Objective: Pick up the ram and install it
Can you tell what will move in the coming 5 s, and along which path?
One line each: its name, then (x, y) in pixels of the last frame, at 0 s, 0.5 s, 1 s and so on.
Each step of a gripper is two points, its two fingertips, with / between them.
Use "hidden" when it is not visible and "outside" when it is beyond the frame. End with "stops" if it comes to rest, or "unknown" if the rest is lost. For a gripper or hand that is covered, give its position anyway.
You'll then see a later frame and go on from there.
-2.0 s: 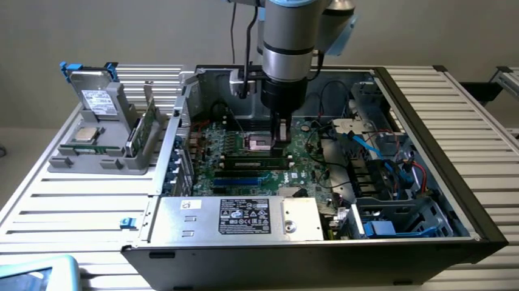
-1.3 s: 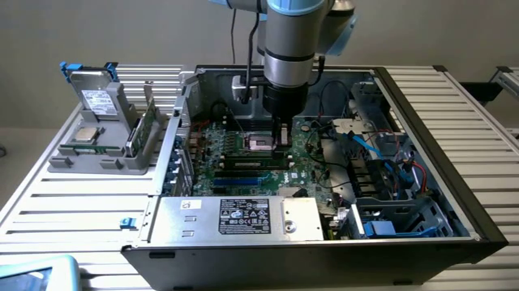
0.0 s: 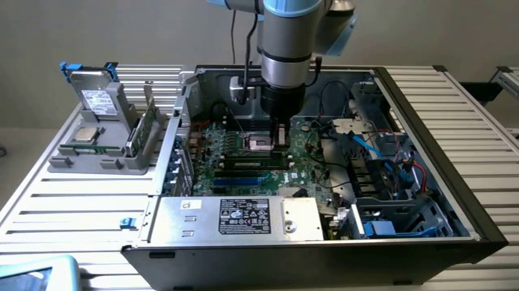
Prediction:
black two-finger gripper: (279, 153)/(279, 150) (279, 153)/(279, 150) (279, 154)/(279, 151) (278, 154)/(278, 151) (273, 155)/(273, 152) (268, 156)/(268, 153) (264, 157)/(264, 153) (260, 158)/(260, 155) (257, 160)/(257, 157) stops

